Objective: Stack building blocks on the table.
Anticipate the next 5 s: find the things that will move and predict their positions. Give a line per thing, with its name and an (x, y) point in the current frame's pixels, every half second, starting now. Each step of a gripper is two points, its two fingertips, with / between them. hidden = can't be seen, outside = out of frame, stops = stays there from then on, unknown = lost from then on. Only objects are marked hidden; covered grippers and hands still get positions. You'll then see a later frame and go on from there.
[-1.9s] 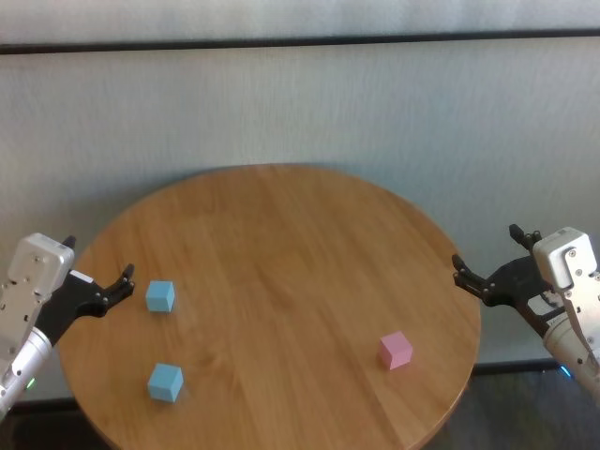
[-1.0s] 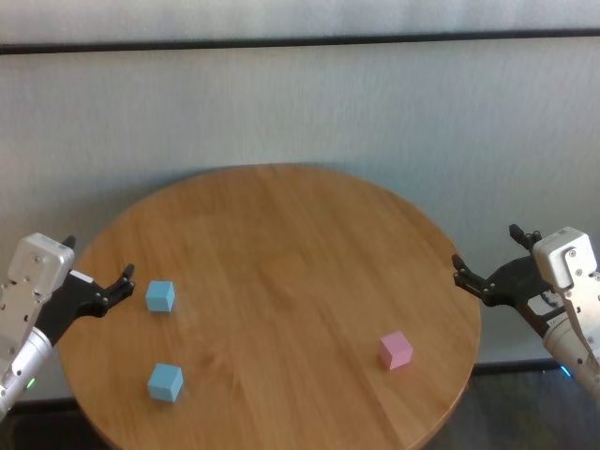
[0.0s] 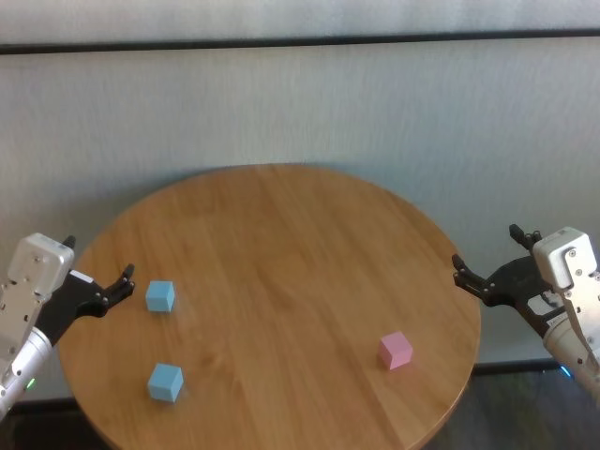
robot's left gripper: (77, 236)/(131, 264) (99, 261)/(148, 293) (113, 299)/(157, 331) (121, 325)/(165, 353) (125, 333)/(172, 358) (133, 345)/(181, 369) (142, 357)/(190, 381) (146, 360)/(193, 383) (140, 361)/(187, 383) (140, 358)/(187, 380) (141, 357)/(187, 378)

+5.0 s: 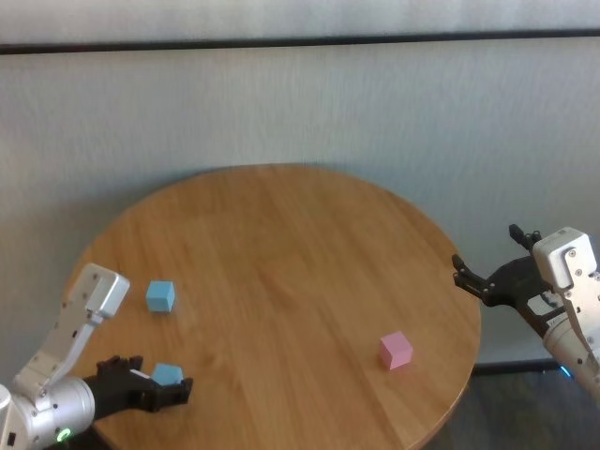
light blue cube: (166, 382) (164, 380) (161, 378) (158, 376) (168, 363) (199, 347) (231, 339) (257, 345) (265, 349) (263, 352) (262, 355)
robot's left gripper: (141, 357)/(187, 378) (138, 354)/(185, 374) (142, 355)/(182, 372) (151, 357)/(176, 368) (163, 344)/(181, 355) (195, 323)/(211, 337) (233, 321)/(248, 336) (262, 325)/(275, 341) (268, 328)/(281, 344) (265, 327)/(281, 346) (261, 320)/(286, 350)

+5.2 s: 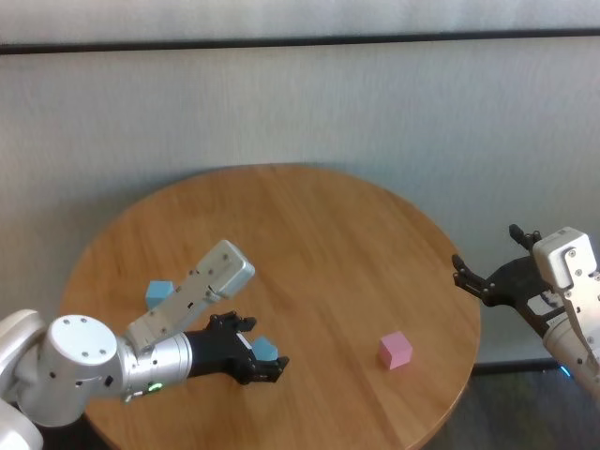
robot's left gripper: (259, 311)/(288, 345) (220, 268)/(261, 302) (132, 240)/(180, 266) (102, 224)/(153, 248) stops
robot's right gripper: (453, 257)/(505, 231) (453, 257)/(505, 231) (453, 257)/(505, 231) (453, 257)/(505, 231) (454, 258)/(507, 235) (451, 278)/(504, 268) (418, 323)/(470, 312) (396, 354)/(446, 333) (385, 365)/(434, 343) (376, 362)/(424, 340) (371, 360)/(419, 338)

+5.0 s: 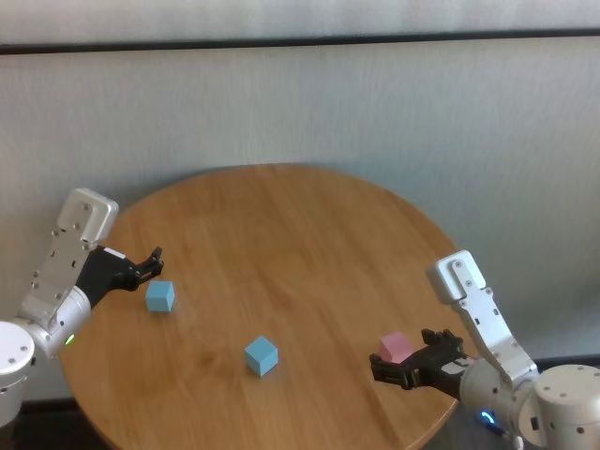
pink cube: (396, 350) (396, 350) (396, 350) (396, 350) (396, 349) (396, 349) (396, 348) (376, 321) (331, 303) (300, 311) (283, 326)
robot's right gripper: (371, 360)/(419, 338) (370, 359)/(417, 338) (369, 358)/(416, 337) (369, 355)/(415, 335) (370, 354)/(414, 335) (376, 351)/(407, 338) (381, 347)/(400, 339) (360, 322)/(377, 312) (316, 304)/(332, 292) (276, 320)/(291, 306) (261, 339)/(276, 325)

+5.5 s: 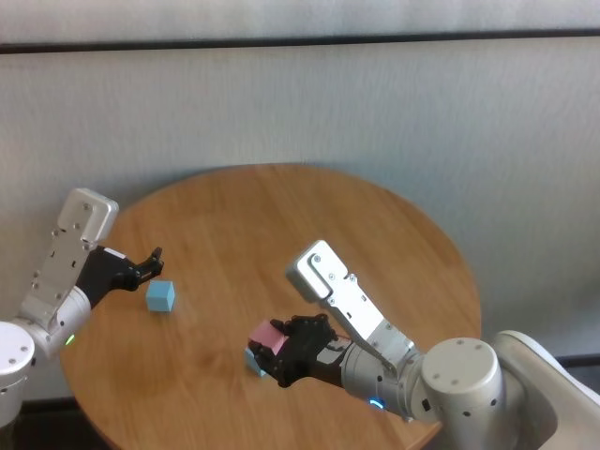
robot's right gripper: (252, 347)/(267, 332) (249, 349)/(265, 335) (248, 347)/(264, 333) (247, 346)/(264, 332) (245, 346)/(261, 333) (243, 346)/(260, 333) (243, 345)/(259, 332) (242, 345)/(259, 331) (238, 347)/(262, 328) (232, 349)/(269, 318) (240, 319)/(285, 284)

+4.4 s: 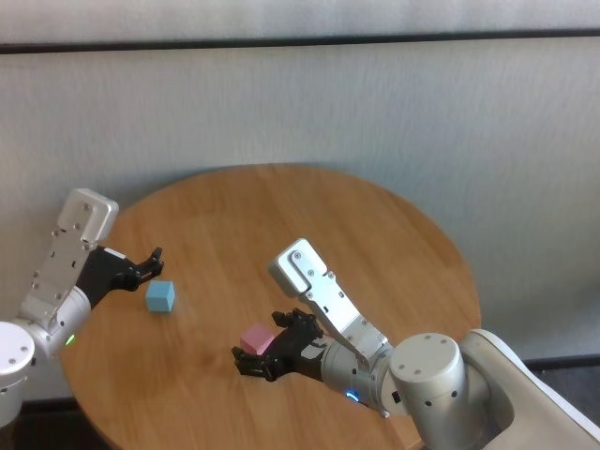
robot's left gripper: (103, 222)/(154, 245) (103, 222)/(154, 245) (103, 222)/(154, 245) (103, 222)/(154, 245) (105, 222)/(157, 246) (116, 224)/(167, 245) (125, 238)/(177, 253) (121, 254)/(173, 267) (127, 255)/(178, 266) (128, 258)/(179, 268) (128, 265)/(178, 274)
robot's right gripper: (233, 351)/(268, 321) (235, 330)/(279, 295) (273, 266)/(322, 234) (319, 223)/(371, 192) (327, 216)/(379, 184) stops

